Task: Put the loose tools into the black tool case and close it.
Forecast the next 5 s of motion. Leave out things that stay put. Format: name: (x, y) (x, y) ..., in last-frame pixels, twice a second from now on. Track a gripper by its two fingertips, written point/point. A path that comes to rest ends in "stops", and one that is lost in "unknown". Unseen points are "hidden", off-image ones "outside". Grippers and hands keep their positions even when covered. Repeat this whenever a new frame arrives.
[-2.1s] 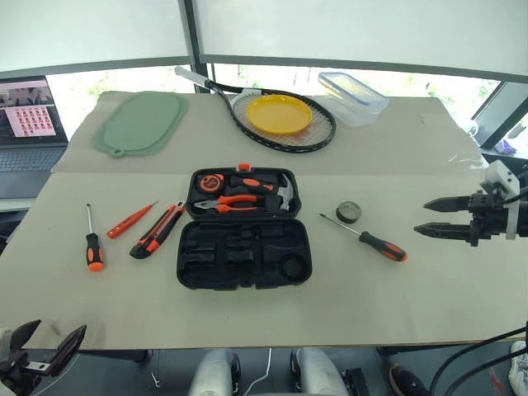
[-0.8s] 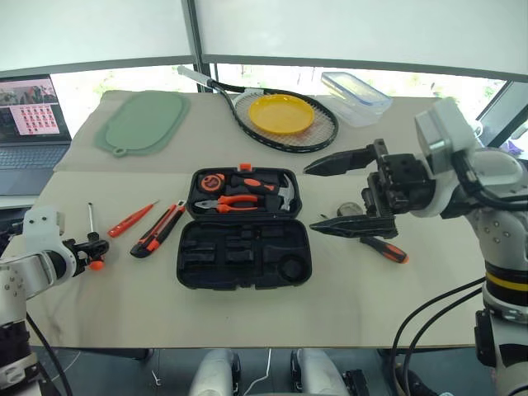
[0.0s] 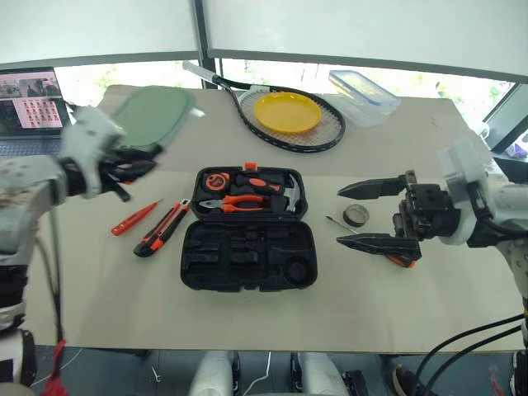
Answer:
black and orange flathead screwdriver: (151, 153) (230, 220) (228, 225) (228, 226) (228, 225) (228, 223) (231, 223) (232, 223) (226, 224) stops
roll of black tape: (351, 214) (351, 214) (351, 214) (351, 214) (351, 214) (351, 214) (351, 214) (351, 214) (351, 214) (356, 210) (361, 205)
left gripper: (162, 148)/(157, 164) (216, 217)/(222, 227) (214, 221)/(219, 232) (215, 221)/(219, 231) (218, 218)/(221, 226) (221, 214)/(222, 221) (228, 208)/(229, 215) (240, 203)/(240, 220) (262, 214)/(260, 257) (258, 214)/(258, 256) (236, 213)/(240, 253)
right gripper: (337, 194)/(336, 239) (355, 202)/(344, 247) (357, 195)/(342, 238) (354, 192)/(339, 234) (352, 194)/(337, 235) (349, 196)/(335, 237) (362, 206)/(344, 241) (394, 225)/(372, 252) (455, 251)/(431, 271) (410, 244)/(392, 260) (388, 244)/(376, 254)

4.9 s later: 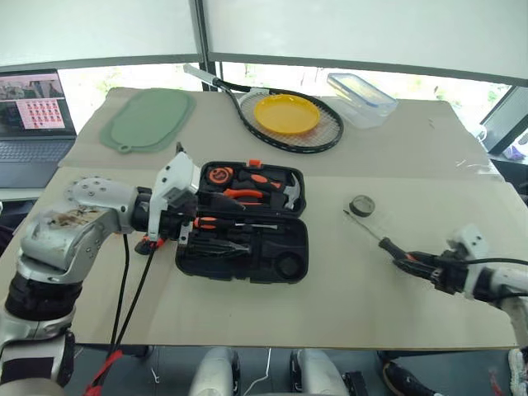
black and orange Phillips screwdriver: (388, 245) (295, 209) (264, 234) (261, 235) stops
left gripper: (246, 208)/(250, 249) (196, 233)/(202, 269) (191, 224)/(201, 261) (196, 216)/(206, 254) (196, 215)/(206, 253) (195, 215)/(205, 252) (196, 215)/(206, 253) (180, 218)/(196, 252) (68, 265)/(100, 287) (94, 214)/(115, 236) (130, 207)/(146, 227)
right gripper: (407, 253)/(393, 262) (314, 208)/(310, 224) (278, 228)/(279, 243) (270, 224)/(269, 242) (256, 217)/(252, 231) (251, 230)/(252, 235) (248, 232)/(249, 236) (256, 202)/(253, 210) (318, 204)/(320, 245) (318, 221)/(317, 266) (319, 234)/(317, 284)

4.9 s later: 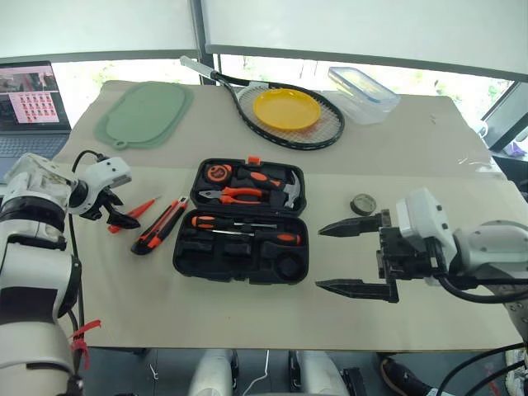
orange voltage tester pen: (133, 215) (167, 224) (201, 234) (225, 242) (220, 239) (220, 238) (223, 238) (221, 239) (217, 240) stops
left gripper: (123, 205)/(140, 225) (159, 215)/(171, 233) (196, 225)/(202, 240) (222, 234)/(223, 247) (217, 233)/(217, 244) (214, 228)/(210, 247) (209, 222)/(206, 237) (225, 229)/(221, 235) (223, 233)/(221, 237) (159, 242)/(158, 245) (102, 236)/(120, 249)
right gripper: (318, 233)/(315, 283) (327, 239)/(322, 287) (336, 244)/(329, 290) (342, 248)/(332, 292) (338, 248)/(327, 292) (336, 246)/(324, 290) (338, 244)/(325, 286) (340, 237)/(327, 278) (337, 233)/(323, 271) (325, 214)/(312, 252) (312, 211)/(305, 252)

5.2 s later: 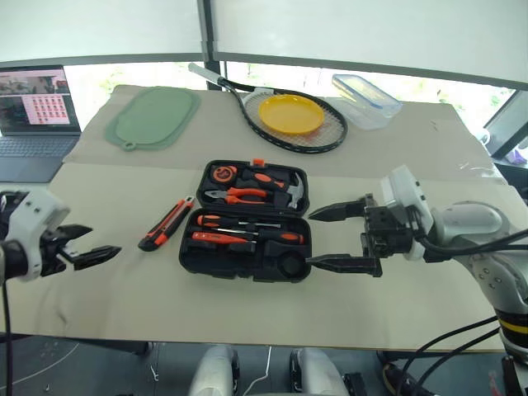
orange and black utility knife: (159, 229) (161, 227) (158, 219) (178, 222) (231, 248) (226, 260) stops
left gripper: (92, 229)/(121, 248) (138, 222)/(160, 241) (145, 219)/(161, 233) (163, 224)/(170, 236) (208, 241)/(206, 262) (205, 247)/(202, 270) (214, 240)/(199, 274) (209, 258)/(206, 262) (212, 261)/(209, 265) (228, 237)/(229, 258) (244, 212)/(250, 251)
right gripper: (308, 217)/(304, 261) (306, 226)/(300, 270) (310, 229)/(302, 273) (315, 230)/(306, 272) (319, 225)/(309, 265) (322, 219)/(309, 258) (322, 222)/(309, 262) (322, 224)/(309, 264) (323, 225)/(310, 264) (377, 215)/(361, 248) (415, 203)/(398, 230)

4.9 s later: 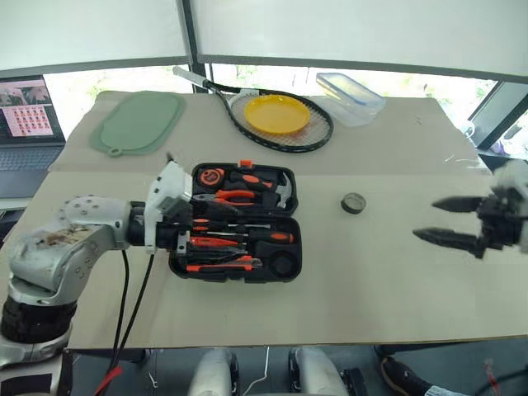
black tool case: (243, 224) (243, 224) (243, 224) (243, 224) (243, 224) (243, 224) (243, 224) (246, 228) (262, 250) (267, 265) (267, 267)
black and orange flathead screwdriver: (226, 224) (226, 224) (226, 224) (226, 224) (226, 224) (226, 224) (226, 224) (229, 228) (243, 251) (247, 264) (248, 266)
black and orange Phillips screwdriver: (259, 236) (259, 236) (259, 236) (259, 236) (259, 236) (259, 236) (259, 236) (263, 241) (282, 264) (287, 279) (288, 281)
orange voltage tester pen: (217, 240) (217, 240) (217, 240) (217, 240) (217, 240) (217, 240) (217, 240) (220, 245) (233, 271) (236, 285) (236, 287)
orange and black utility knife: (226, 264) (226, 264) (226, 264) (226, 264) (226, 264) (226, 264) (226, 264) (229, 269) (242, 297) (246, 312) (246, 315)
roll of black tape: (361, 205) (361, 205) (360, 197) (346, 213) (292, 245) (291, 264) (289, 267) (293, 272) (314, 297) (320, 315) (320, 318)
left gripper: (243, 213)/(248, 252) (248, 209)/(255, 247) (244, 204)/(252, 243) (240, 204)/(246, 245) (229, 229)/(228, 270) (221, 234)/(224, 277) (207, 224)/(210, 256) (178, 235)/(176, 239) (193, 256)/(192, 260) (196, 267)/(195, 280) (196, 246)/(200, 260)
right gripper: (431, 205)/(412, 232) (355, 199)/(340, 220) (360, 196)/(344, 214) (344, 209)/(335, 218) (292, 247)/(282, 260) (292, 257)/(286, 277) (290, 235)/(295, 264) (322, 237)/(323, 240) (332, 261)/(333, 268) (341, 272)/(340, 280) (345, 248)/(342, 258)

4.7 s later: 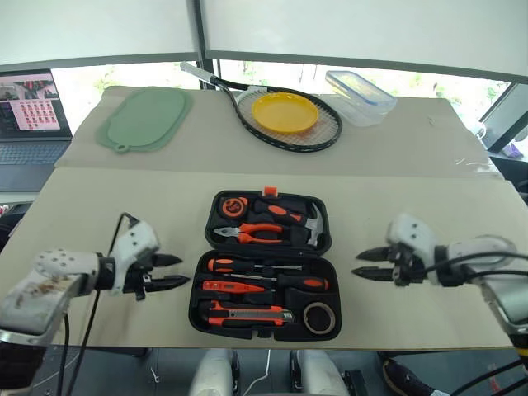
black tool case: (267, 267) (267, 267) (267, 266) (271, 244) (281, 219) (280, 235) (279, 251) (281, 254) (283, 248) stops
black and orange flathead screwdriver: (248, 266) (248, 266) (247, 265) (251, 252) (261, 233) hidden hidden hidden hidden hidden hidden
black and orange Phillips screwdriver: (288, 281) (288, 281) (287, 280) (290, 263) (299, 239) hidden hidden hidden hidden hidden hidden
orange voltage tester pen: (236, 287) (236, 287) (236, 286) (242, 272) (254, 252) hidden hidden hidden hidden hidden hidden
orange and black utility knife: (246, 315) (246, 315) (246, 314) (253, 296) (267, 273) hidden hidden hidden hidden hidden hidden
roll of black tape: (320, 318) (320, 318) (320, 316) (324, 294) (333, 265) hidden hidden hidden hidden hidden hidden
left gripper: (183, 261)/(191, 279) (204, 236)/(206, 247) (214, 222)/(213, 227) (213, 210)/(212, 215) (216, 195)/(215, 200) (208, 199)/(207, 203) (200, 204)/(198, 207) (219, 220)/(217, 224) (231, 236)/(230, 240) (255, 236)/(252, 240) (264, 237)/(262, 241)
right gripper: (356, 257)/(351, 271) (338, 241)/(336, 249) (325, 230)/(325, 234) (328, 212)/(328, 216) (336, 200)/(336, 204) (335, 245)/(334, 248) (333, 289)/(333, 293) (323, 284)/(324, 288) (330, 268)/(330, 271) (324, 278)/(325, 281) (312, 279)/(312, 282)

